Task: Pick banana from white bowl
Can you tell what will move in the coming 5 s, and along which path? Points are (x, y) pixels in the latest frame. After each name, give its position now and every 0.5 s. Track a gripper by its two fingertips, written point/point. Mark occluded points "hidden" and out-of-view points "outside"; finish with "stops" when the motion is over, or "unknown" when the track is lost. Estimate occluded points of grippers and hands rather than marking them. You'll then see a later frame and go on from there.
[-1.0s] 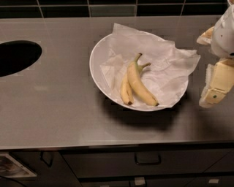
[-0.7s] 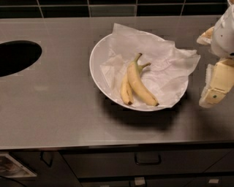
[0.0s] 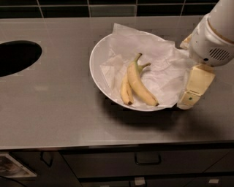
robot gripper: (182, 107)/(181, 46) (169, 108)/(169, 50) (159, 104)/(163, 50) (142, 98)/(158, 54) (133, 95)/(154, 56) (129, 95)/(151, 57) (124, 94)/(148, 58) (123, 91)/(146, 59) (123, 89)/(144, 60) (125, 85)/(141, 64) (125, 87)/(141, 66)

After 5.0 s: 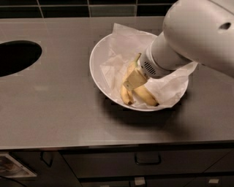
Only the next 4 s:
yellow banana: (139, 83) (139, 83) (139, 83) (139, 83) (138, 83) (139, 83) (138, 80) (140, 73) (150, 57)
robot gripper: (125, 87)/(141, 66) (127, 87)/(141, 70) (128, 89)/(141, 72) (127, 89)/(141, 73) (127, 89)/(141, 74) (128, 88)/(141, 76) (129, 86)/(139, 77) (133, 80)/(142, 71) (145, 66)/(152, 58)

